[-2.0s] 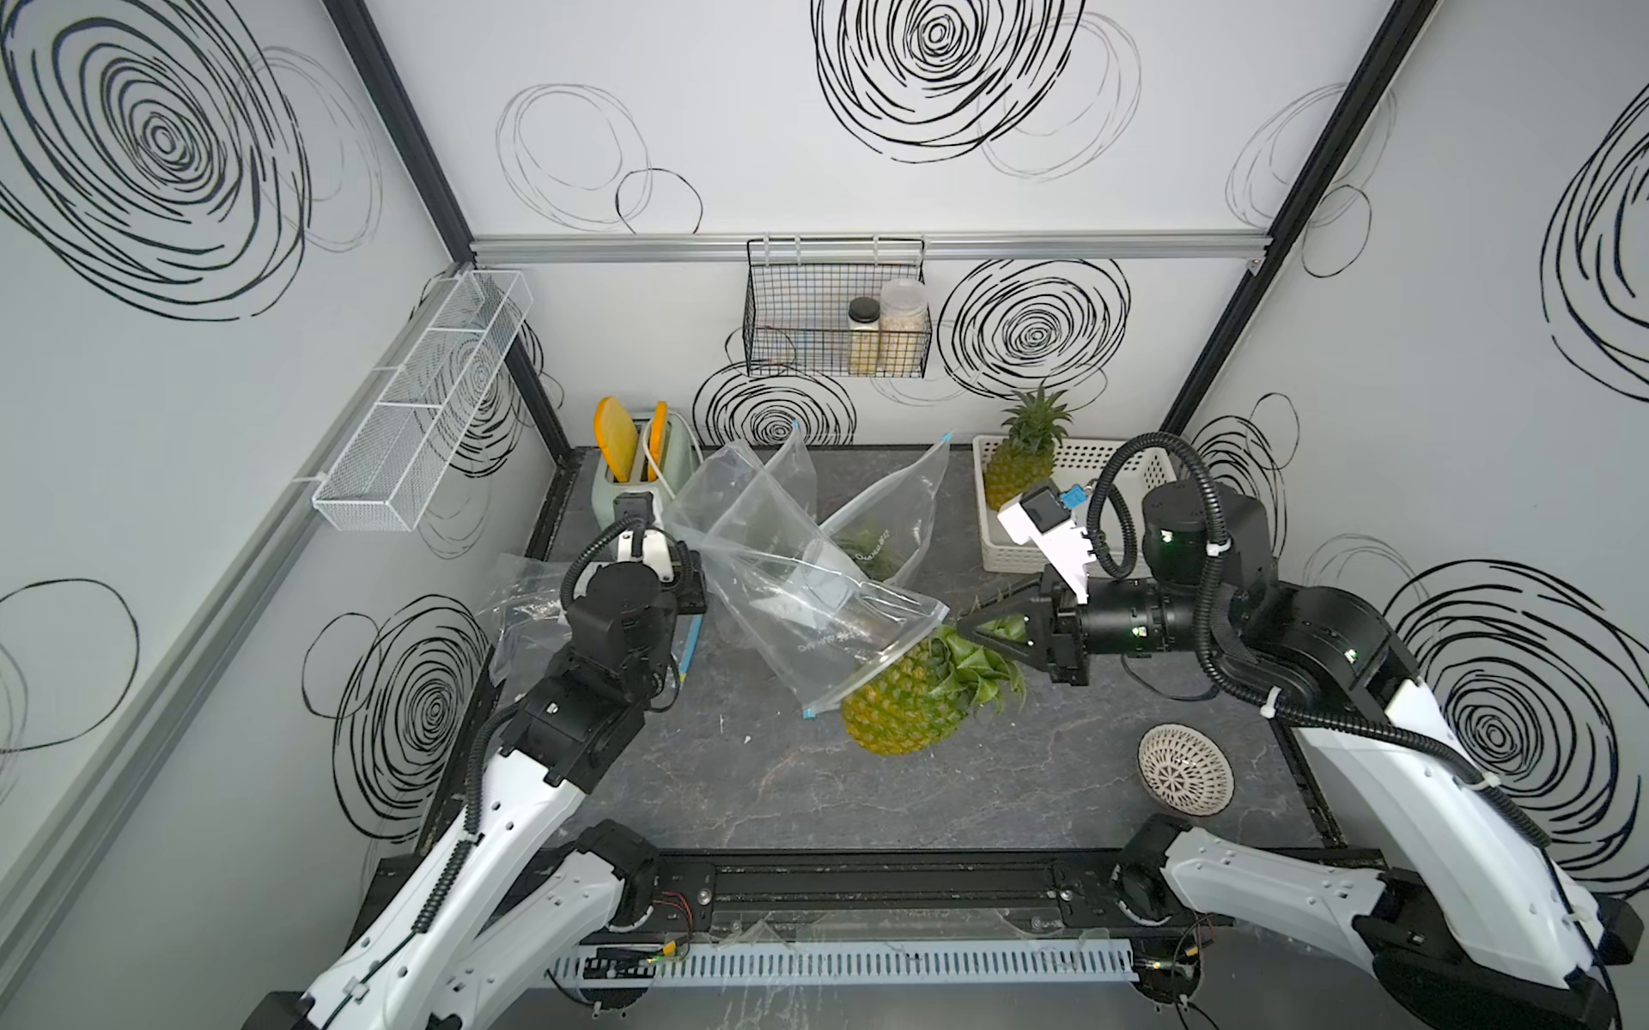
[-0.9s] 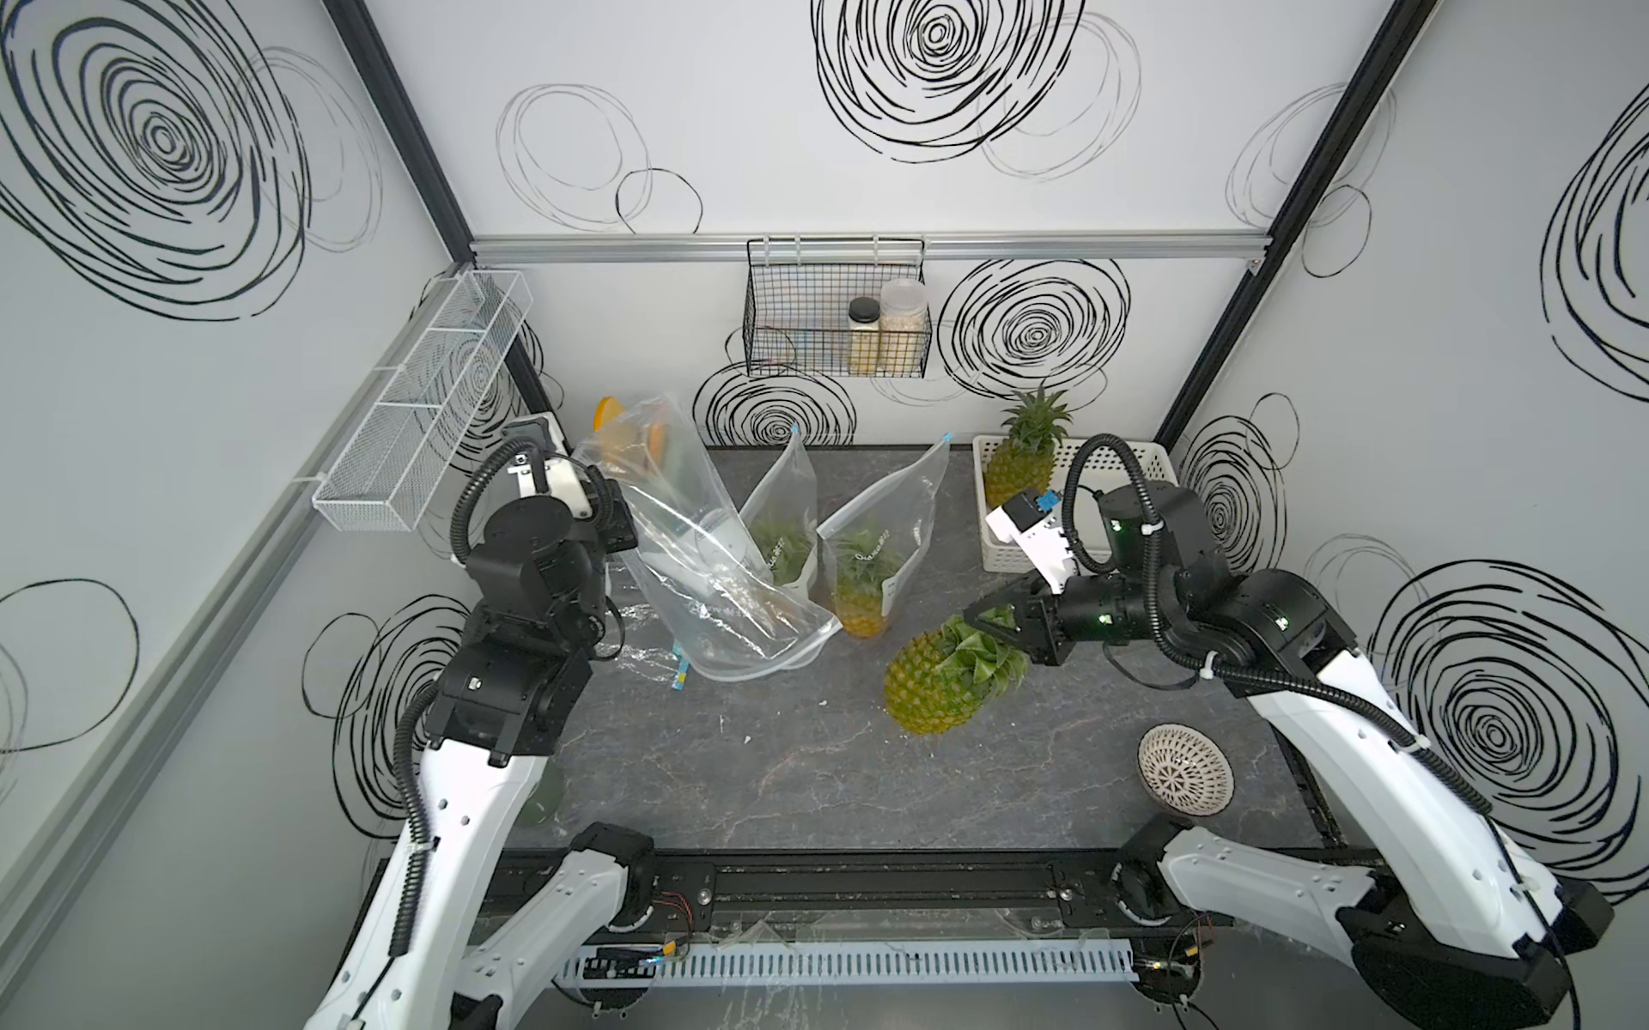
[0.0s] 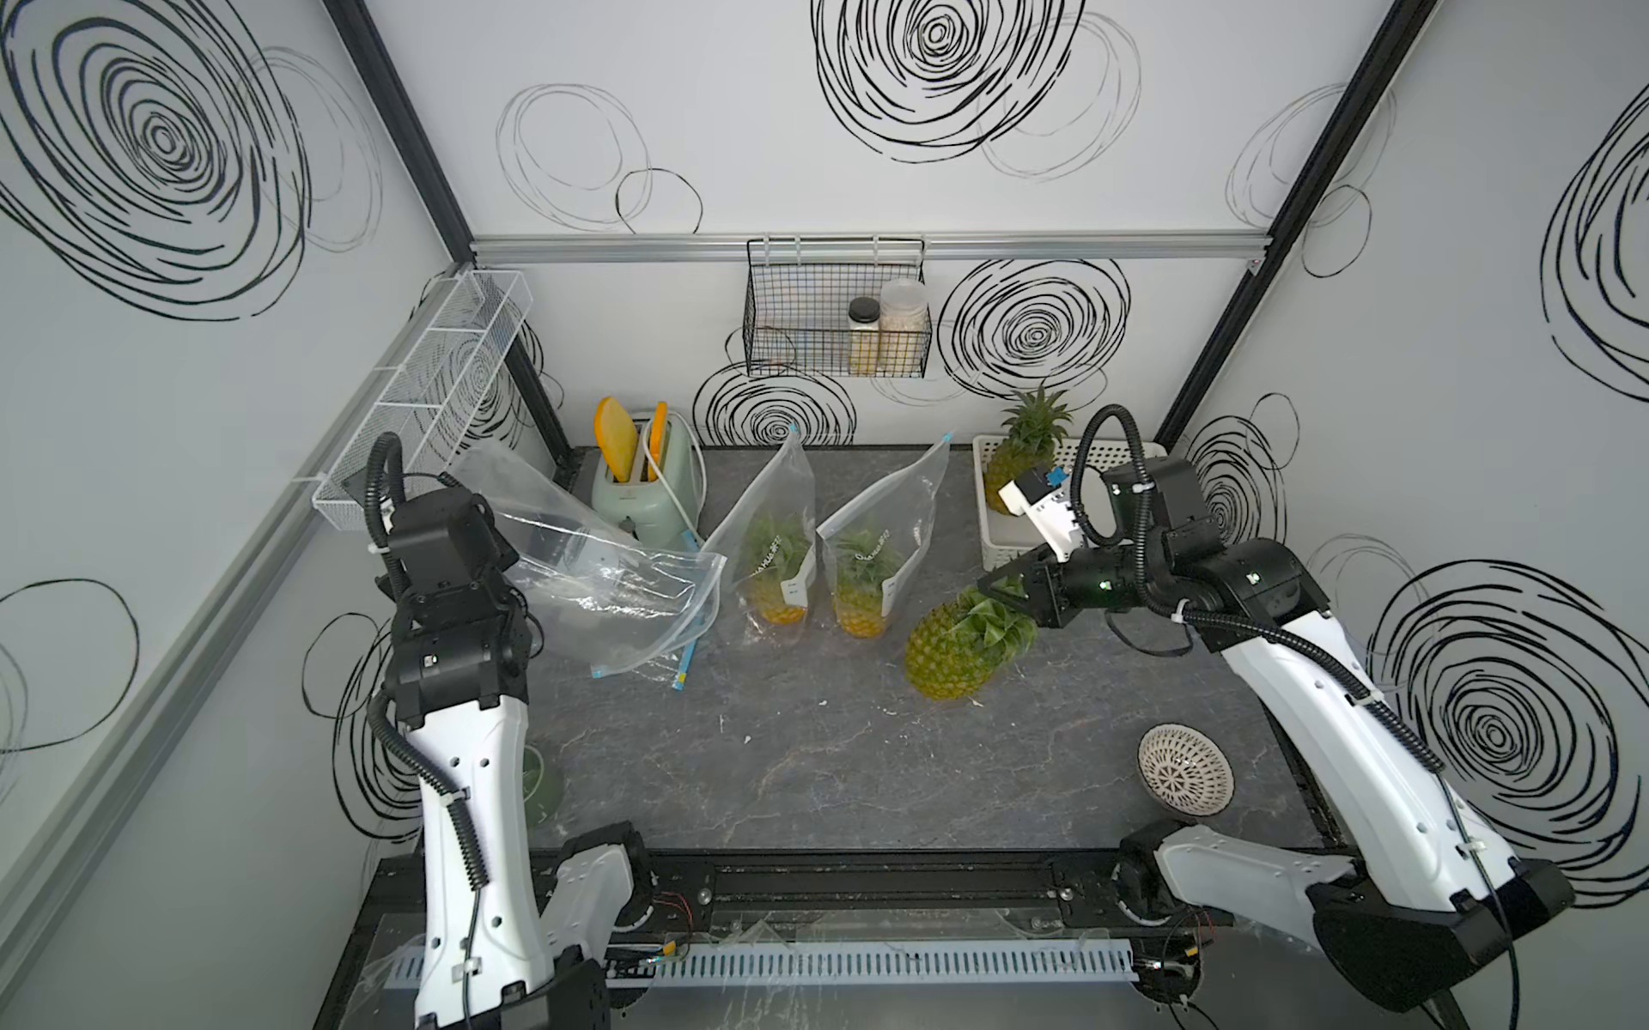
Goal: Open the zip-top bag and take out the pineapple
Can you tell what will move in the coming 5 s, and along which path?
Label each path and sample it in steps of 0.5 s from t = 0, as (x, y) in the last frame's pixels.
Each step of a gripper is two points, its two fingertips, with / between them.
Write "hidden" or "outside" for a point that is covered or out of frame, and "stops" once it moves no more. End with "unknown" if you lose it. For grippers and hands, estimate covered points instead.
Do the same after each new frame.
loose pineapple: (964, 641) (966, 631) (968, 620) (970, 617) (972, 616) (974, 616) (986, 611) (1018, 598) (1044, 558) (1049, 511) (1037, 487)
empty clear zip-top bag: (603, 572) (599, 588) (596, 604) stops
robot's left gripper: (425, 536)/(426, 536) (416, 601)/(417, 600) (436, 612)/(436, 611) (488, 604)/(500, 590) (498, 602)/(537, 563) (529, 548)/(583, 512) (571, 501)/(634, 479) (634, 472)/(698, 467) (671, 482)/(734, 490) (673, 491)/(736, 502) (662, 493)/(725, 502)
robot's right gripper: (981, 586)/(985, 583) (983, 571)/(987, 569) (986, 559)/(990, 557) (989, 557)/(993, 555) (996, 554)/(1001, 552) (997, 555)/(1002, 553) (1005, 553)/(1010, 552) (1031, 545)/(1038, 543) (1057, 504)/(1064, 503) (1063, 453)/(1070, 453) (1052, 429)/(1059, 429)

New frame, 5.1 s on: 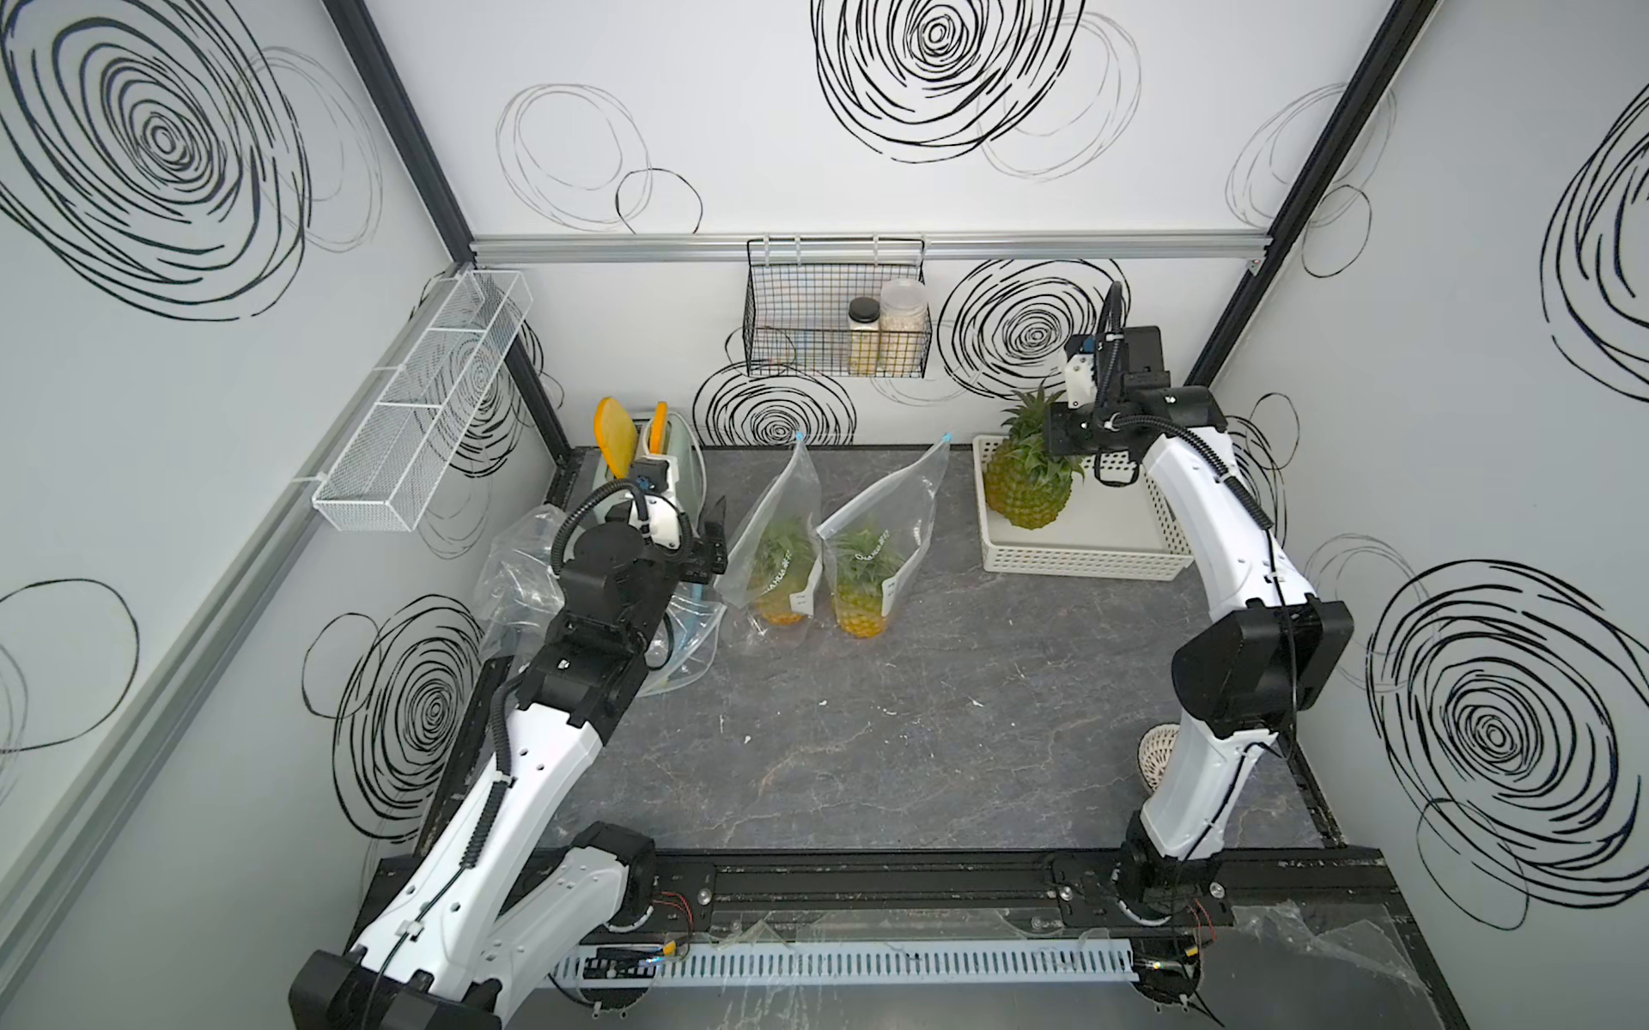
robot's left gripper: (660, 493)/(723, 502) (661, 494)/(722, 502) (660, 494)/(721, 502) (664, 495)/(724, 503) (666, 496)/(725, 504) (668, 497)/(727, 505) (669, 497)/(728, 506) (675, 499)/(732, 508) (679, 498)/(736, 508) (806, 408)/(867, 444) (903, 453)/(947, 489)
robot's right gripper: (1050, 431)/(1057, 430) (1043, 438)/(1049, 438) (1036, 454)/(1042, 454) (1038, 468)/(1044, 469) (1036, 471)/(1041, 472) (1032, 470)/(1038, 471) (1029, 468)/(1038, 469) (1019, 469)/(1041, 472) (1026, 450)/(1055, 454) (1048, 463)/(1085, 463) (1019, 508)/(1055, 502)

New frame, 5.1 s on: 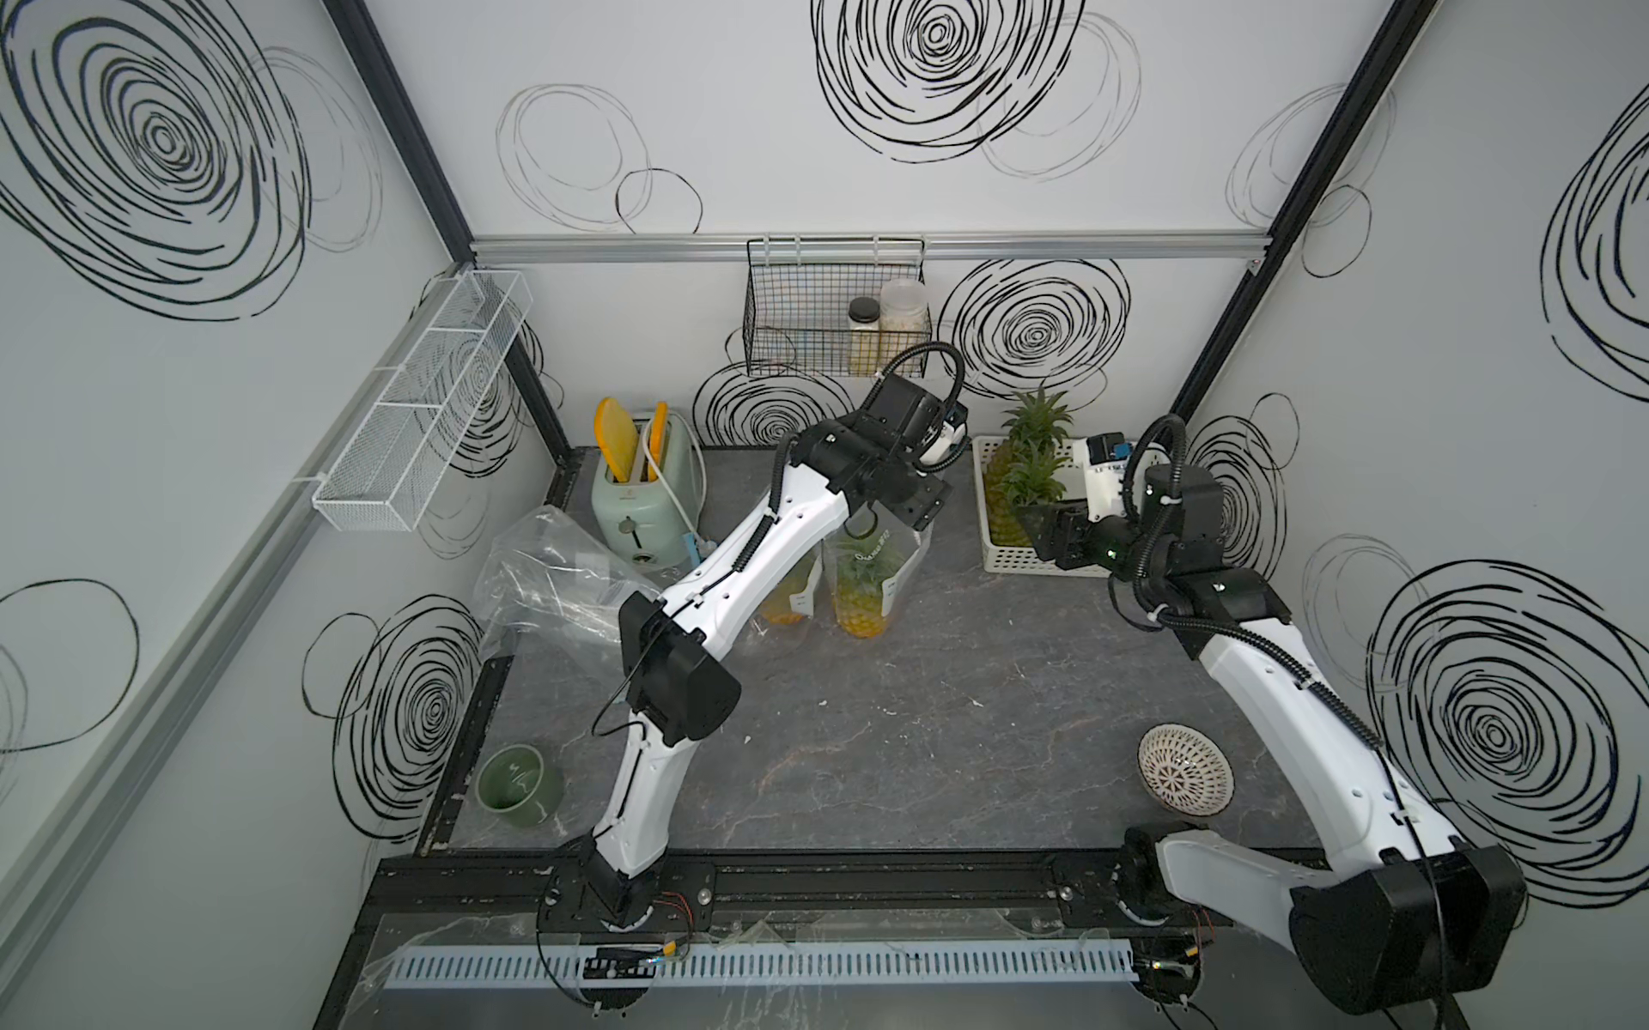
zip-top bag containing a pineapple: (876, 546) (882, 560) (886, 598) (887, 630) (889, 628) stops
robot's left gripper: (901, 471)/(938, 503) (904, 510)/(905, 511) (902, 560)/(902, 561) (903, 582)/(904, 584) (905, 563)/(916, 596) (925, 576)/(926, 578) (913, 583)/(914, 584) (912, 582)/(912, 584) (906, 575)/(907, 576) (908, 557)/(909, 560) (911, 558)/(911, 560)
robot's right gripper: (1019, 512)/(1055, 506) (1021, 518)/(1057, 513) (1014, 540)/(1046, 530) (987, 573)/(1010, 552) (977, 579)/(998, 557) (975, 573)/(996, 554) (971, 565)/(985, 549) (962, 556)/(978, 534) (966, 557)/(967, 556) (974, 597)/(974, 596) (975, 596)/(982, 585)

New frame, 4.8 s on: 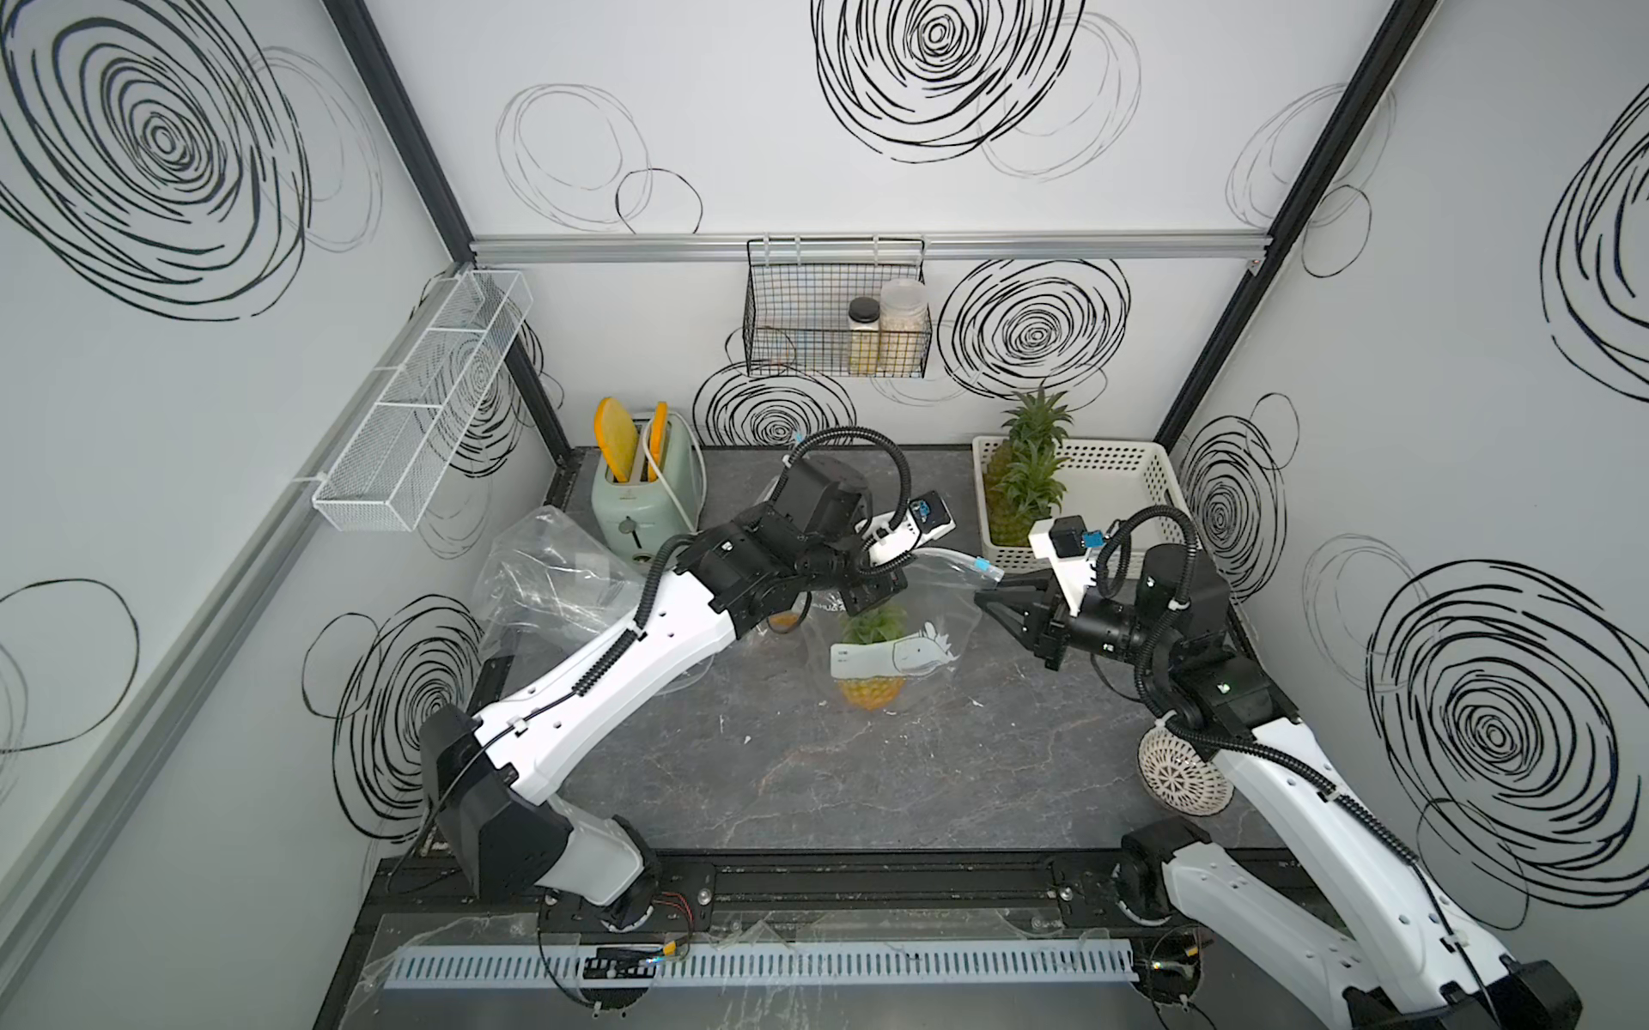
robot's left gripper: (910, 557)/(911, 559) (910, 560)/(911, 561) (909, 564)/(909, 565) (927, 552)/(939, 585) (960, 555)/(967, 585) (971, 558)/(976, 585) (976, 564)/(979, 580) (973, 568)/(975, 575) (968, 566)/(970, 573) (937, 561)/(939, 568) (876, 578)/(879, 585)
robot's right gripper: (975, 598)/(981, 587) (983, 585)/(991, 574) (989, 568)/(990, 567) (987, 569)/(987, 568) (985, 571)/(986, 570) (984, 571)/(985, 570) (984, 571)/(985, 570) (986, 567)/(987, 566) (997, 561)/(998, 560) (1024, 550)/(1024, 549) (1029, 546)/(1030, 546)

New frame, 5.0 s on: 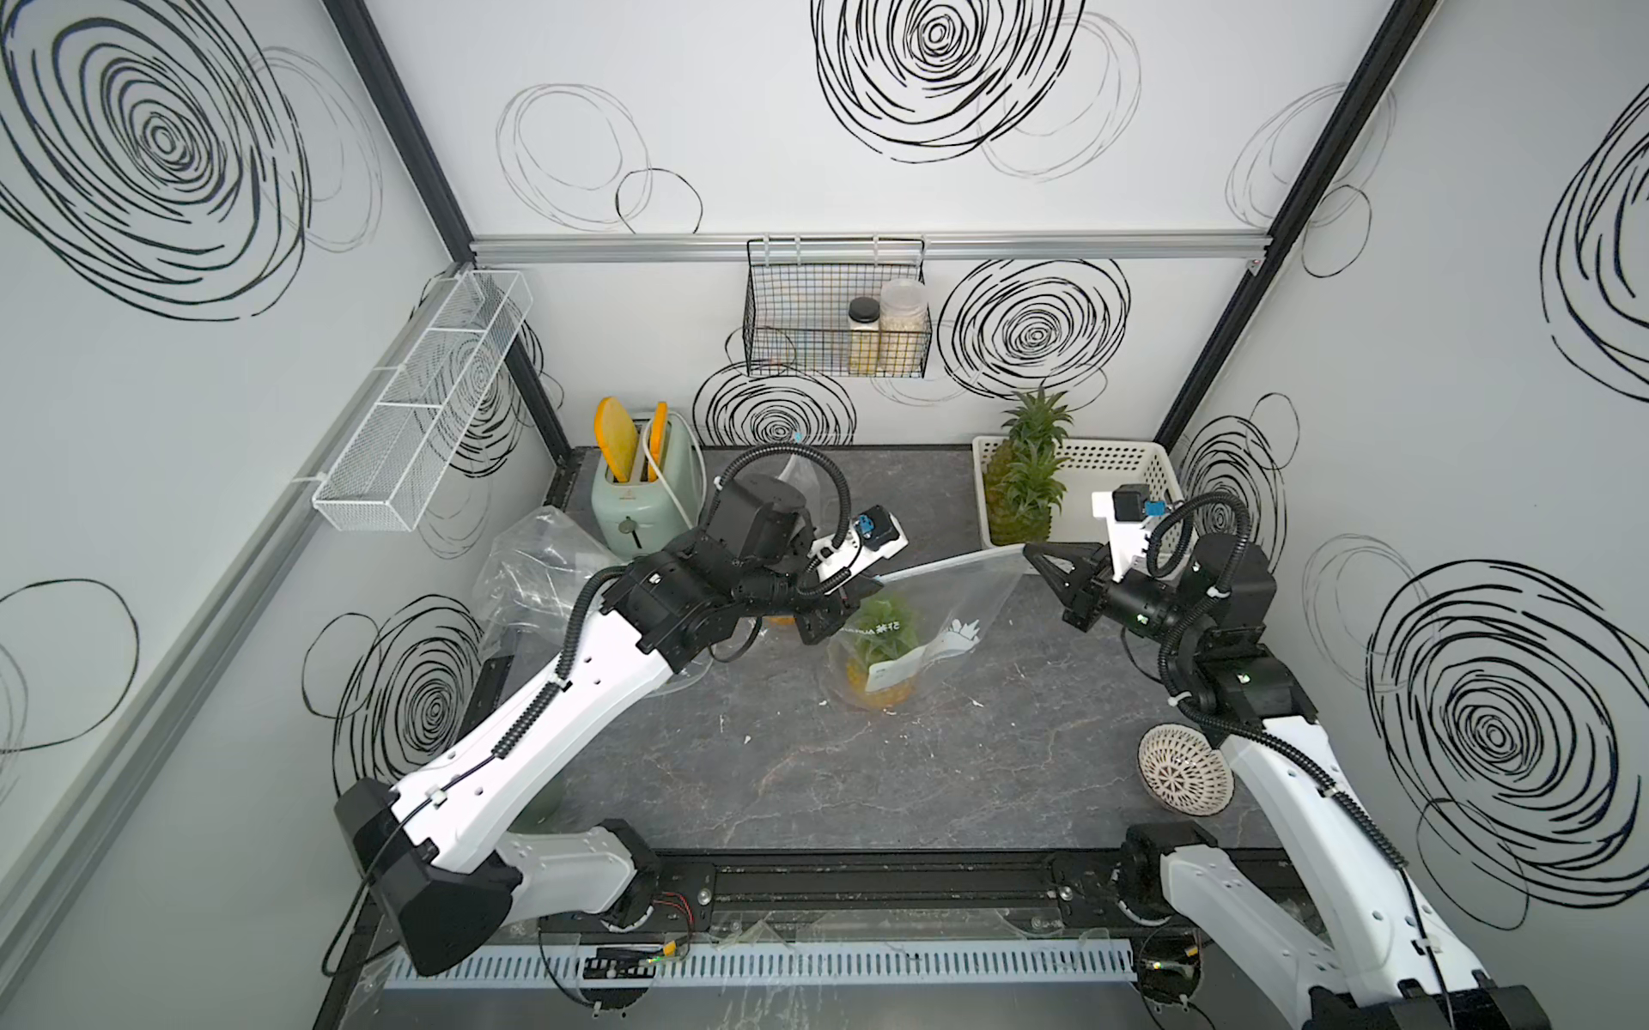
robot's left gripper: (873, 579)/(876, 587) (824, 591)/(829, 598) (808, 596)/(815, 607) (800, 559)/(804, 564) (856, 551)/(856, 552) (862, 622)/(862, 622) (866, 629)/(867, 629) (869, 642)/(870, 642) (820, 601)/(850, 618) (849, 614)/(875, 634) (858, 618)/(880, 633)
robot's right gripper: (1029, 546)/(1029, 546) (1027, 542)/(1028, 542) (1026, 539)/(1027, 539) (1028, 537)/(1043, 527) (992, 628)/(992, 628) (948, 662)/(949, 662) (907, 631)/(908, 631) (894, 589)/(900, 590) (958, 568)/(982, 566) (913, 612)/(935, 607) (890, 602)/(909, 601)

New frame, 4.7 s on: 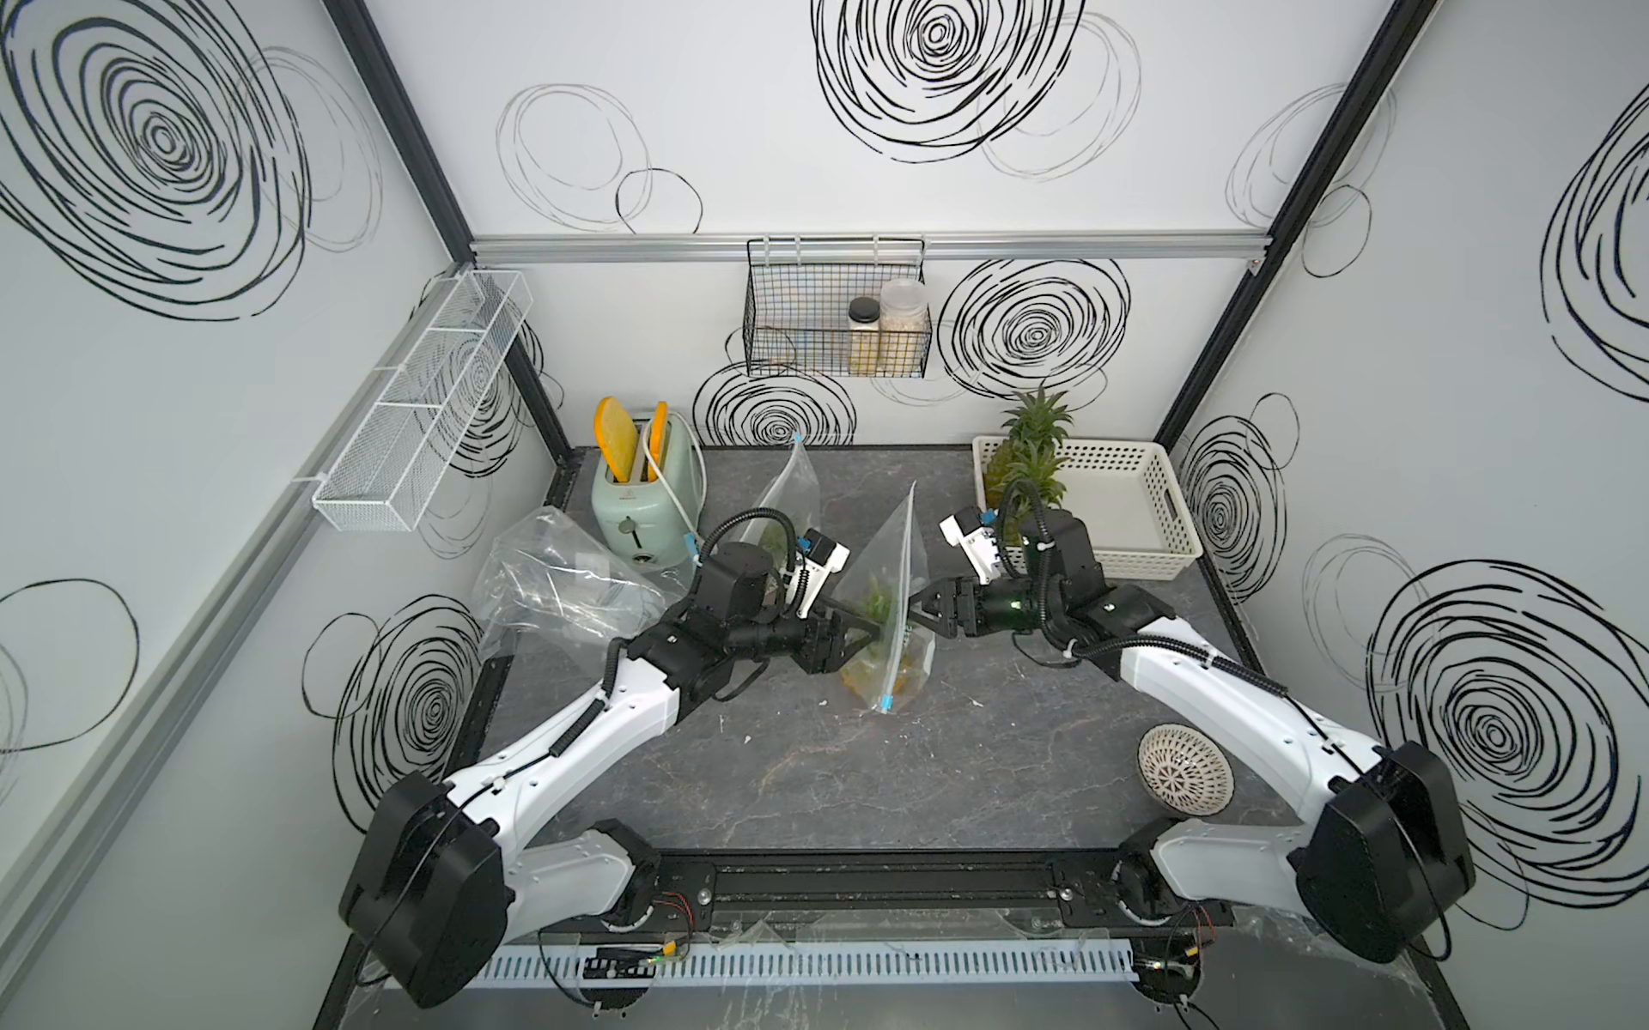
robot's left gripper: (853, 615)/(878, 633) (865, 619)/(881, 630) (870, 629)/(871, 630) (833, 634)/(834, 634) (830, 640)/(831, 640) (837, 645)/(838, 645) (844, 655)/(845, 656) (844, 650)/(857, 660) (833, 643)/(853, 659) (811, 643)/(832, 661) (792, 648)/(811, 660)
robot's right gripper: (900, 609)/(922, 606) (884, 601)/(898, 601) (888, 604)/(889, 604) (943, 597)/(944, 597) (953, 610)/(960, 611) (919, 599)/(927, 590) (895, 614)/(906, 609) (873, 637)/(886, 631) (870, 652)/(881, 641) (859, 639)/(874, 626) (874, 613)/(883, 607)

